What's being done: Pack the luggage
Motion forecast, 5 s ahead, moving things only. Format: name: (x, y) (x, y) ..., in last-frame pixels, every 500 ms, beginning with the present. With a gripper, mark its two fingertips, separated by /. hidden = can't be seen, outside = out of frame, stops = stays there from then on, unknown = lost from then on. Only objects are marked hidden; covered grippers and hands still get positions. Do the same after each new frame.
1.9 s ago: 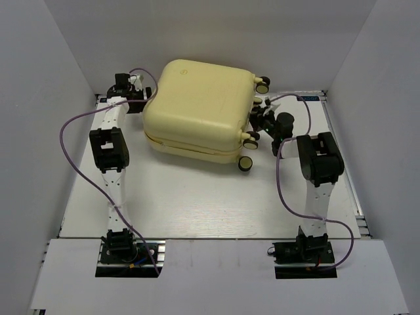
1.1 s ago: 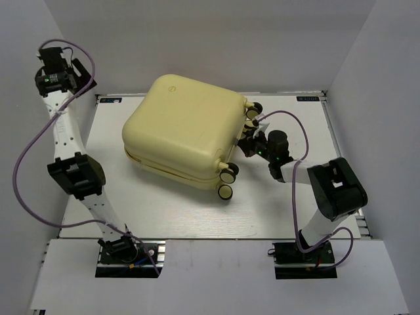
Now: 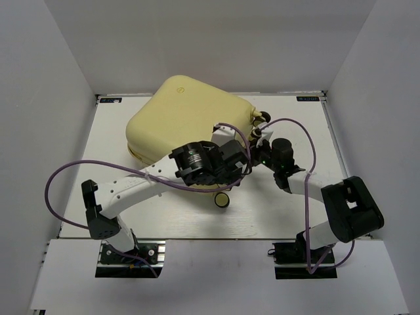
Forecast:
pale yellow hard-shell suitcase: (192, 135) (195, 135) (204, 128) (205, 122) (204, 117) (197, 113) (195, 110) stops
robot's left gripper: (207, 170)/(233, 175) (212, 188)/(231, 189) (209, 188)/(216, 188) (189, 179)/(192, 177) (166, 168)/(168, 165) (142, 159)/(145, 157) (109, 154)/(109, 154) (124, 113)/(145, 109) (213, 126)/(234, 131) (227, 138)/(249, 142) (222, 151)/(235, 153)
robot's right gripper: (242, 150)/(242, 150) (244, 152)/(244, 152) (246, 154)/(246, 154) (257, 149)/(257, 149) (257, 147)/(257, 147) (249, 129)/(249, 129) (249, 95)/(249, 95) (246, 90)/(246, 90) (246, 95)/(246, 95) (246, 98)/(246, 98) (245, 100)/(245, 100)

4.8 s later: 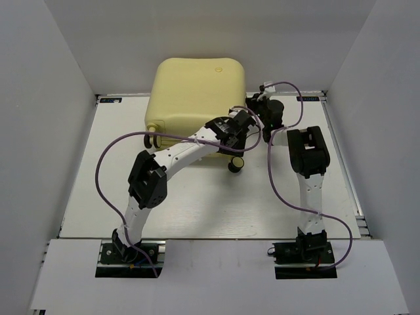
pale yellow hard-shell suitcase: (196, 110) (192, 112) (173, 119) (170, 114) (173, 116) (178, 114) (187, 110) (182, 110) stops
robot's left gripper: (222, 150)/(236, 153) (212, 155)/(225, 158) (158, 176)/(174, 175) (124, 182)/(124, 182) (122, 147)/(122, 147) (111, 136)/(126, 129) (126, 119)/(142, 117) (113, 101)/(133, 94) (106, 138)/(125, 124) (115, 139)/(124, 118) (123, 127)/(127, 115)
robot's right gripper: (246, 99)/(246, 99) (246, 104)/(246, 104) (239, 113)/(239, 113) (230, 97)/(230, 97) (230, 106)/(230, 106) (233, 116)/(233, 116) (240, 133)/(240, 133) (235, 140)/(235, 140) stops

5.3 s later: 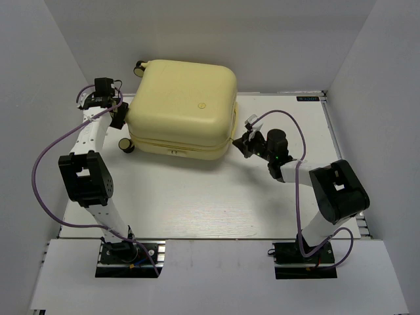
pale yellow hard-shell suitcase: (182, 110) (181, 109) (182, 108) (181, 115) (178, 127) (176, 129) (182, 124) (194, 120) stops
robot's left gripper: (123, 124)/(127, 113) (120, 124)/(127, 112) (121, 124)/(130, 113) (123, 111)/(132, 102) (128, 88)/(137, 82) (133, 83)/(142, 78) (135, 83)/(143, 77) (129, 94)/(145, 83) (117, 95)/(140, 91) (232, 161)/(238, 183) (227, 169)/(232, 180)
robot's right gripper: (234, 141)/(234, 141) (238, 108)/(238, 108) (236, 86)/(236, 86) (242, 110)/(242, 110) (235, 148)/(235, 148) (225, 166)/(225, 166) (250, 137)/(250, 137) (255, 132)/(255, 132) (254, 133)/(254, 133) stops

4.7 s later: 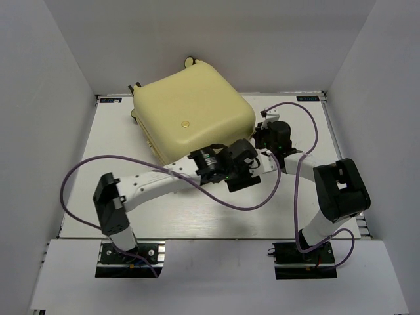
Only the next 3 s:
pale yellow hard-shell suitcase: (192, 119) (192, 119) (191, 119) (189, 119) (183, 120) (176, 123) (170, 125)
robot's left gripper: (235, 165)/(241, 183) (225, 163)/(231, 174) (218, 160)/(224, 169) (215, 167)/(216, 168) (209, 168)/(211, 170) (201, 172)/(203, 173) (191, 179)/(193, 180)
robot's right gripper: (253, 135)/(253, 135) (253, 136)/(253, 136) (252, 137)/(252, 137) (251, 137)/(251, 137) (248, 130)/(248, 130) (238, 126)/(238, 126) (227, 130)/(227, 130)

